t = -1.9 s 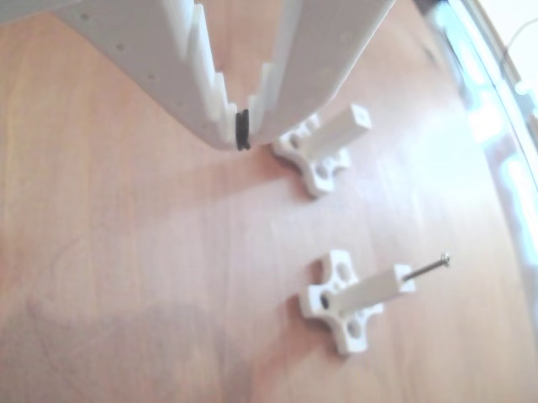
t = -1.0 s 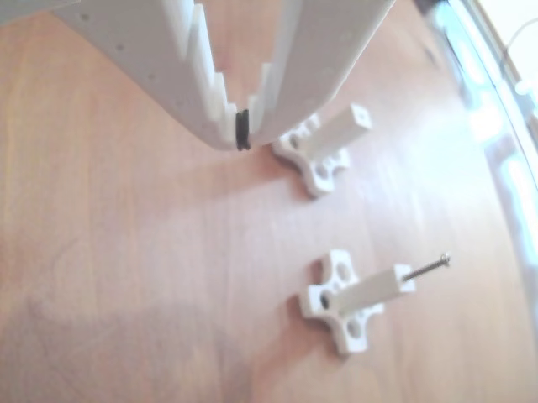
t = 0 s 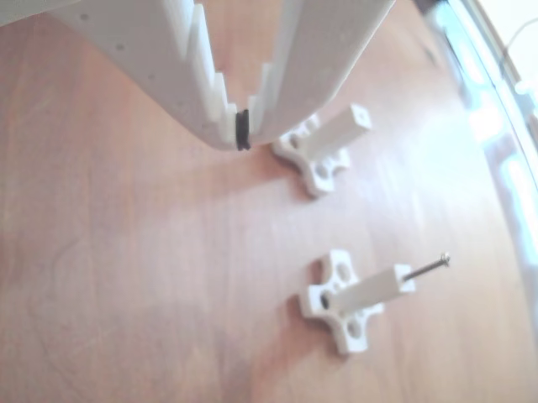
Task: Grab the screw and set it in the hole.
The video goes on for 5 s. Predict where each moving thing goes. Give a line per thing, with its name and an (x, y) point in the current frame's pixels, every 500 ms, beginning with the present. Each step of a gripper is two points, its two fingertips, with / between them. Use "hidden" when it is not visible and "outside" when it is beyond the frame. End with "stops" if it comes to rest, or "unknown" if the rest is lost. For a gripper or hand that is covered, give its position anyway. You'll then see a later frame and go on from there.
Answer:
metal screw: (425, 269) (426, 271) (420, 265) (411, 257) (403, 249) (357, 253) (317, 235) (299, 216) (294, 201) (289, 185) (284, 179)
white gripper: (240, 149)/(247, 148) (240, 149)/(247, 148) (240, 149)/(247, 148) (240, 150)/(247, 149) (240, 150)/(247, 149) (240, 154)/(247, 153) (240, 153)/(247, 152) (240, 153)/(255, 152) (240, 152)/(268, 152) (240, 152)/(281, 153) (240, 152)/(295, 154)

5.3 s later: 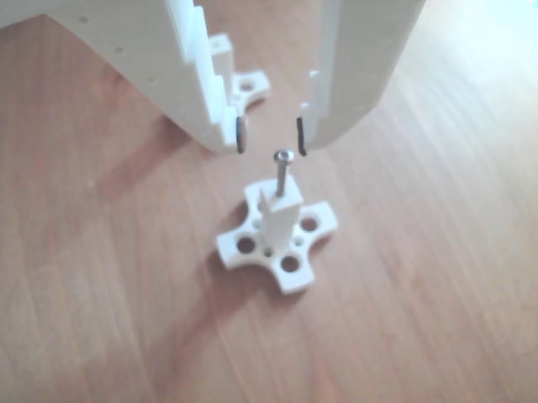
metal screw: (282, 175) (268, 183) (265, 176) (257, 172) (258, 171) (262, 164) (266, 165) (270, 161) (261, 159) (259, 150) (260, 137)
white gripper: (240, 152)/(304, 154) (240, 152)/(307, 154) (240, 153)/(307, 154) (240, 152)/(306, 154) (240, 152)/(301, 153) (240, 151)/(294, 153) (240, 151)/(287, 153) stops

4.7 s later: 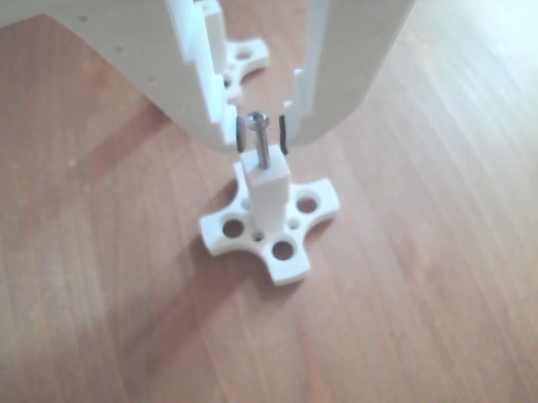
metal screw: (261, 143) (259, 133) (254, 135) (250, 136) stops
white gripper: (240, 151)/(285, 153) (240, 150)/(283, 152) (240, 151)/(272, 152) (240, 152)/(262, 152) (240, 152)/(257, 152) stops

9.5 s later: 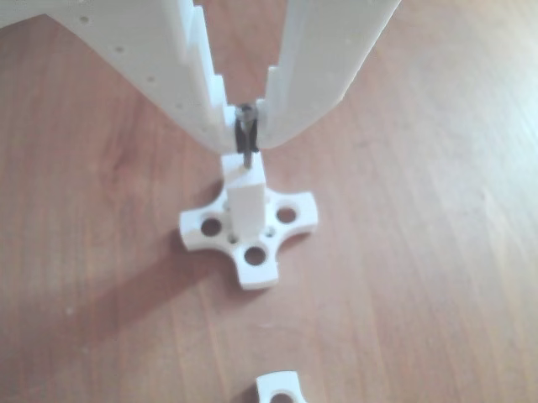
metal screw: (247, 136) (247, 136) (247, 135) (247, 135) (248, 135) (249, 139) (261, 145) (309, 145) (346, 153) (380, 127) (413, 101)
white gripper: (240, 152)/(257, 151) (240, 152)/(257, 151) (240, 151)/(257, 151) (240, 151)/(257, 150) (240, 151)/(258, 150) (240, 151)/(269, 151) (240, 151)/(301, 153) (240, 151)/(376, 150) (240, 152)/(431, 142) (240, 151)/(348, 145) (240, 150)/(264, 148)

